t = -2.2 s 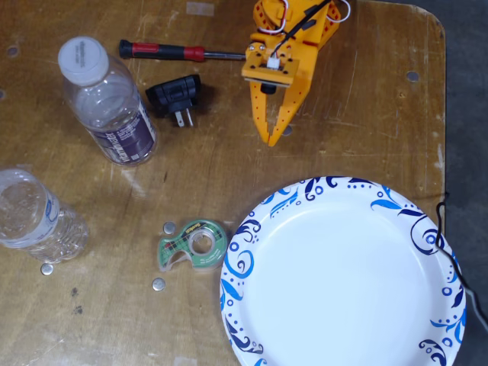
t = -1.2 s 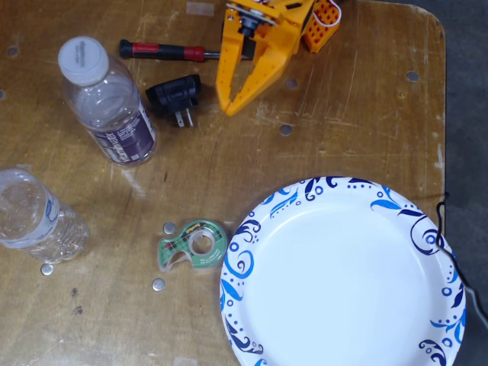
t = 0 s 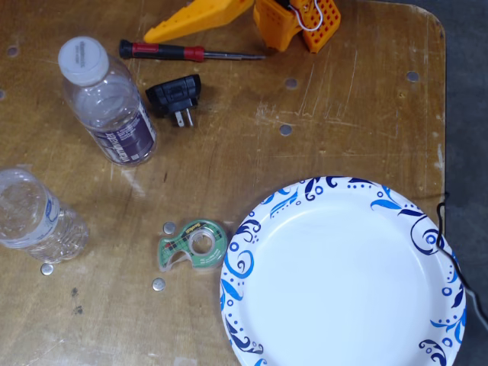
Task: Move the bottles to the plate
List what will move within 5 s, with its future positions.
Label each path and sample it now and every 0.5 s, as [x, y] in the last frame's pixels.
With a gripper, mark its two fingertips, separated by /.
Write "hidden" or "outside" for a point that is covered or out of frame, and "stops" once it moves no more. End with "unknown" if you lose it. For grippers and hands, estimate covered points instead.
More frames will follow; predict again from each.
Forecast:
vitaminwater bottle with purple label: [109, 104] [109, 104] [109, 104] [109, 104] [109, 104] [109, 104] [104, 102] [95, 100] [113, 78] [275, 115] [343, 155]
gripper: [142, 32]/[101, 11] [100, 57]/[73, 31] [87, 78]/[61, 51] [88, 84]/[60, 58] [86, 96]/[60, 71] [84, 105]/[61, 79] [73, 98]/[62, 83] [63, 86]/[52, 71] [58, 24]/[41, 12] [287, 78]/[246, 86] [422, 191]/[379, 206]

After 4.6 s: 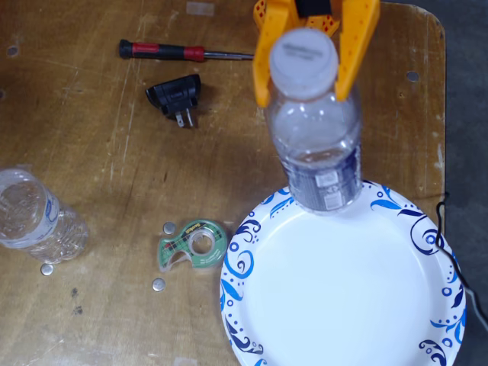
vitaminwater bottle with purple label: [314, 125] [350, 162] [386, 200] [400, 222] [386, 233] [386, 240] [389, 241] stops
gripper: [330, 103]/[287, 113] [439, 201]/[395, 216] [482, 216]/[441, 232] [460, 225]/[421, 237] [445, 231]/[406, 242] [440, 245]/[402, 257] [433, 246]/[388, 259] [442, 201]/[382, 222] [340, 132]/[280, 147] [90, 74]/[55, 54] [13, 156]/outside

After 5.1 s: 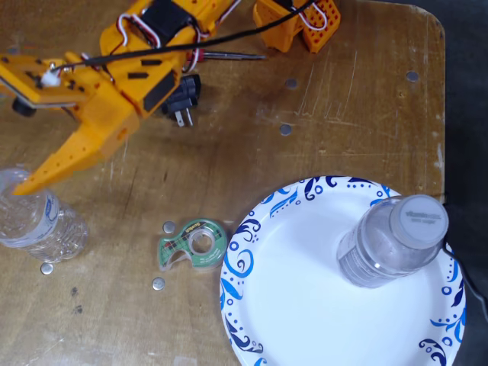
clear water bottle with pale blue label: [35, 215] [35, 215] [35, 215] [35, 215] [35, 215] [34, 213] [33, 210] [31, 206] [29, 202] [116, 132] [220, 82]
gripper: [15, 185]/outside outside outside outside outside outside outside outside outside [41, 112]/[32, 106] [183, 69]/[171, 66]

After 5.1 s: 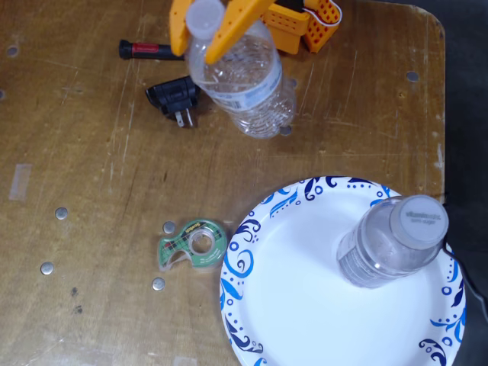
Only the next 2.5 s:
clear water bottle with pale blue label: [241, 72] [259, 132] [280, 194] [293, 212] [307, 231] [315, 242]
gripper: [199, 64]/[185, 62] [242, 101]/[227, 102] [277, 176]/[261, 177] [309, 240]/[293, 241] [328, 256]/[312, 257] [337, 266]/[321, 267]

